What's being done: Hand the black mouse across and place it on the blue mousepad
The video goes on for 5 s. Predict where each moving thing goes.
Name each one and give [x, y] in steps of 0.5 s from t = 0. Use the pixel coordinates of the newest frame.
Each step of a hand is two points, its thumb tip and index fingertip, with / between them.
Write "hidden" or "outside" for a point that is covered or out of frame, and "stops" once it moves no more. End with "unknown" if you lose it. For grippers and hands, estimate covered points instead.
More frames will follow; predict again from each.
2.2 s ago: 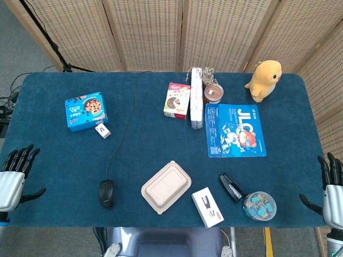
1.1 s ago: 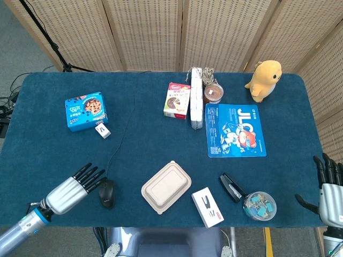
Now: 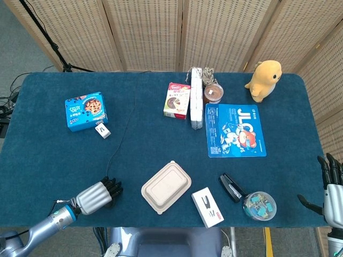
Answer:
black wired mouse: [107, 194] [111, 187] [128, 159] [163, 144] [183, 146] hidden [186, 147] stops
left robot hand: [112, 204]/[123, 189] [116, 198]/[122, 183] [132, 170]/[139, 154] [167, 155]/[175, 138] [187, 156]/[195, 141] [191, 155]/[206, 139] [170, 147]/[187, 128] [108, 151]/[115, 118] [61, 160]/[55, 120] [54, 162]/[45, 121] [52, 161]/[42, 120]
right robot hand: [298, 195]/[318, 156] [298, 195]/[318, 157] [300, 194]/[321, 156] [308, 192]/[332, 154] [315, 191]/[341, 154] [317, 191]/[342, 154] [311, 192]/[335, 155] [296, 182]/[313, 144] [260, 165]/[266, 125] [213, 162]/[213, 123] [189, 162]/[186, 125]

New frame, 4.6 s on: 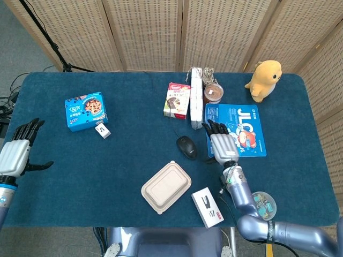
black wired mouse: [186, 147] [186, 147] [186, 147] [186, 147] [186, 147] [187, 147] [198, 131] [230, 119] [236, 129] [232, 134] [231, 134]
left robot hand: [53, 162]/[44, 121] [51, 161]/[42, 120] [51, 160]/[41, 119] [50, 160]/[40, 119] [51, 160]/[42, 119] [53, 161]/[44, 120] [55, 163]/[47, 122] [56, 165]/[50, 124] stops
right robot hand: [204, 162]/[203, 124] [185, 162]/[182, 126] [179, 162]/[178, 128] [177, 161]/[177, 129] [180, 159]/[180, 132] [183, 156]/[182, 135] [194, 141]/[196, 121] [223, 126]/[230, 109] [228, 134]/[236, 119] [225, 137]/[232, 123] [223, 139]/[234, 119]

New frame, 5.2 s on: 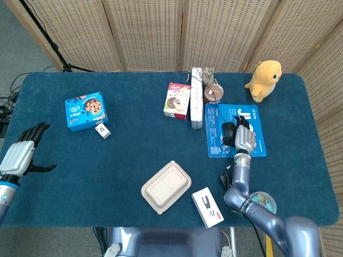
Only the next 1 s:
right robot hand: [223, 140]/[235, 116] [219, 142]/[234, 114] [236, 143]/[249, 106]

